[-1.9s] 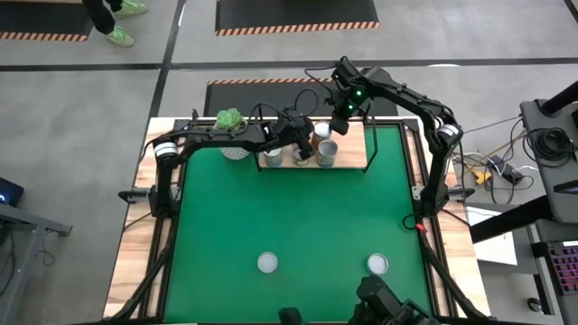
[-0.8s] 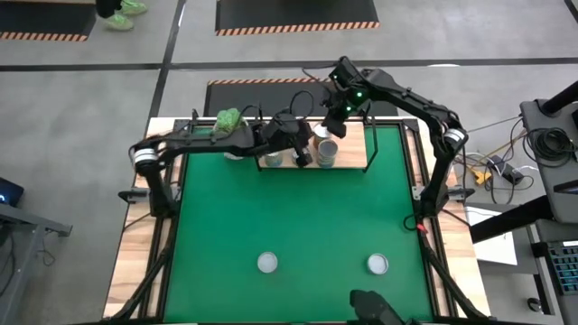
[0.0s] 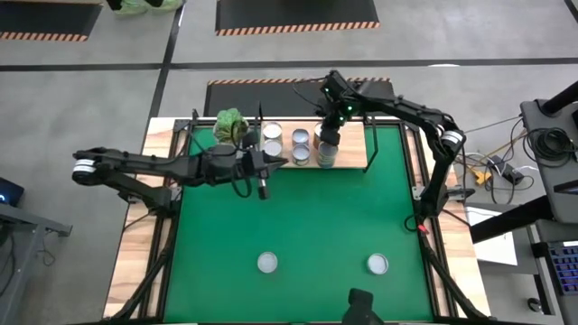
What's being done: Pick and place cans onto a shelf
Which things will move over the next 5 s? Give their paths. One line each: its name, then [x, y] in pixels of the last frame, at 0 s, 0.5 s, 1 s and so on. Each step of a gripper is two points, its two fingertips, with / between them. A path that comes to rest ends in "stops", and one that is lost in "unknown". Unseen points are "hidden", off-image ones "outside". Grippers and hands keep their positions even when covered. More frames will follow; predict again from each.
robot's left gripper: [288, 161]/[288, 161] [287, 162]/[287, 162] [287, 162]/[287, 162] [287, 162]/[287, 162] [288, 175]/[288, 175] [280, 193]/[280, 193] [269, 208]/[269, 208] [261, 209]/[261, 209] stops
robot's right gripper: [322, 128]/[322, 128] [325, 126]/[325, 126] [325, 127]/[325, 127] [325, 123]/[325, 123] [316, 166]/[316, 166] [310, 226]/[310, 226] [290, 247]/[290, 247] [276, 257]/[276, 257] [271, 266]/[270, 256] [271, 273]/[267, 251] [272, 272]/[268, 253]

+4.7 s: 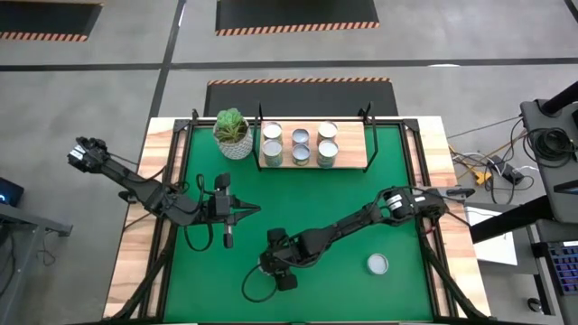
short silver can: [268, 264] hidden hidden [323, 194] [355, 172] hidden hidden hidden hidden [347, 158] [346, 156]
robot's right gripper: [272, 274]/[268, 252] [272, 270]/[268, 254] [294, 247]/[291, 229] [324, 205]/[328, 187] [352, 182]/[362, 170] [349, 173]/[357, 159] [349, 170]/[354, 156] [348, 169]/[354, 154] [349, 167]/[355, 152] [346, 157]/[348, 150] [347, 149]/[347, 149]

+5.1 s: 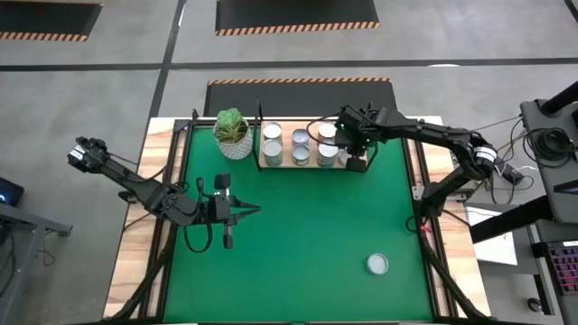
robot's right gripper: [348, 150]/[348, 150] [346, 156]/[346, 156] [348, 152]/[348, 152] [345, 156]/[345, 156] [345, 156]/[345, 156] [346, 155]/[346, 155] [347, 153]/[347, 153] [349, 151]/[349, 151] [347, 163]/[347, 163] [348, 165]/[348, 165] [349, 150]/[349, 150]

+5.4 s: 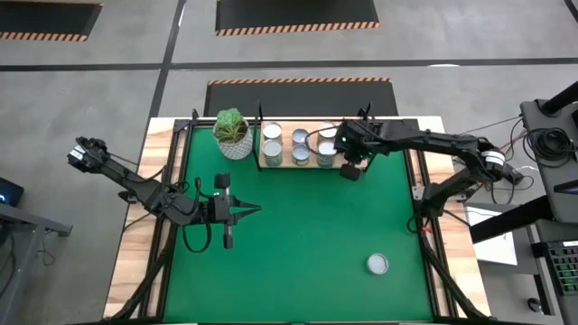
short silver can: [377, 265] [377, 265] [377, 265] hidden hidden hidden hidden hidden hidden [347, 159] [348, 159]
robot's left gripper: [261, 207]/[261, 207] [261, 207]/[261, 207] [261, 207]/[261, 207] [261, 208]/[261, 208] [261, 208]/[261, 208] [261, 208]/[261, 208] [261, 208]/[261, 208] [261, 208]/[261, 208] [259, 197]/[259, 197] [257, 192]/[257, 192] [257, 192]/[257, 192]
robot's right gripper: [346, 154]/[346, 154] [343, 209]/[343, 209] [374, 263]/[374, 263] [373, 273]/[384, 265] [371, 278]/[389, 265] [373, 275]/[385, 265] [359, 245]/[366, 230] [353, 192]/[353, 176] [351, 169]/[352, 155] stops

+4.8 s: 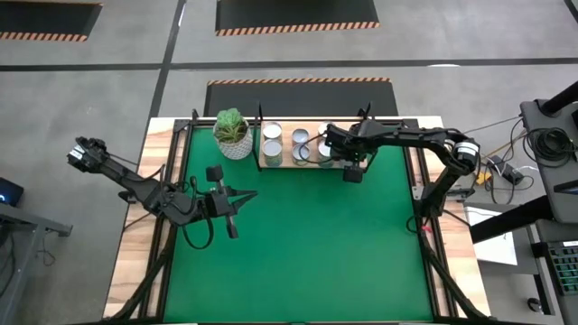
robot's left gripper: [257, 192]/[257, 192] [257, 193]/[257, 193] [259, 215]/[259, 215] [259, 215]/[259, 215] [259, 214]/[259, 214] [259, 214]/[259, 214] [259, 214]/[259, 214] [259, 214]/[259, 214] [239, 208]/[239, 208] [217, 201]/[217, 201] [217, 193]/[217, 193]
robot's right gripper: [350, 168]/[352, 153] [352, 166]/[354, 149] [345, 174]/[347, 155] [344, 188]/[344, 171] [348, 178]/[347, 177] [351, 174]/[351, 174] [349, 167]/[349, 167] [347, 167]/[347, 167] [322, 193]/[322, 193] [345, 206]/[345, 206] [354, 198]/[354, 197]

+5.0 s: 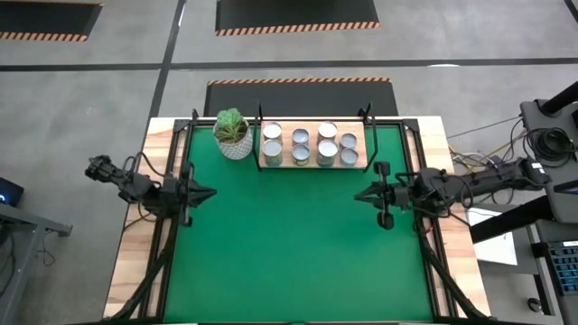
robot's left gripper: [217, 193]/[217, 193] [222, 179]/[222, 179] [225, 189]/[225, 189] [225, 189]/[225, 189] [225, 189]/[225, 189] [226, 202]/[226, 202] stops
robot's right gripper: [354, 198]/[354, 197] [357, 188]/[357, 188] [361, 185]/[361, 184] [371, 186]/[371, 186] [369, 190]/[369, 190] [364, 184]/[364, 184] [365, 177]/[365, 177] stops

